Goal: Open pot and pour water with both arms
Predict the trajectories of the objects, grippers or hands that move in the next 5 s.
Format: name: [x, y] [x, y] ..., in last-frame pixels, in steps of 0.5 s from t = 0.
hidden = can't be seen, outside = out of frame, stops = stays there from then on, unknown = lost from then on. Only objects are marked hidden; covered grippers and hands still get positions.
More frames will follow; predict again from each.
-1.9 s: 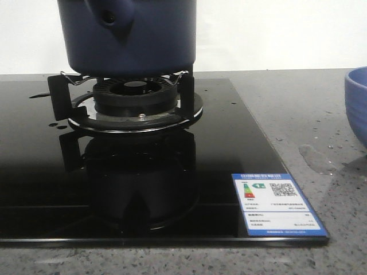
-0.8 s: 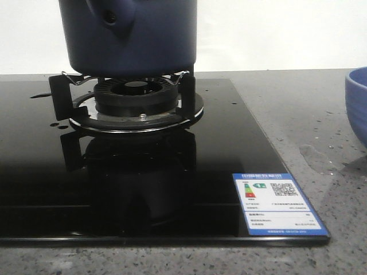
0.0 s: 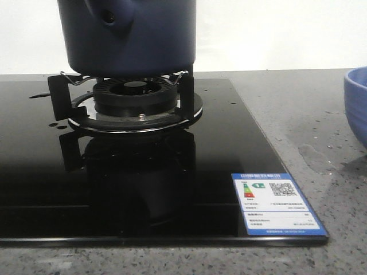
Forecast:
light blue bowl: [357, 105] [352, 104] [348, 10] hidden hidden hidden hidden hidden hidden hidden hidden

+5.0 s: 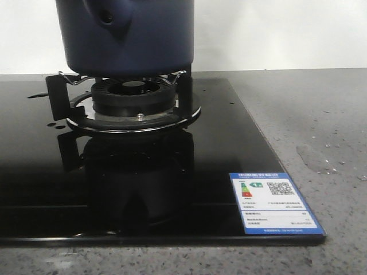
light blue bowl: hidden [354, 52] [350, 94] [352, 98] stops

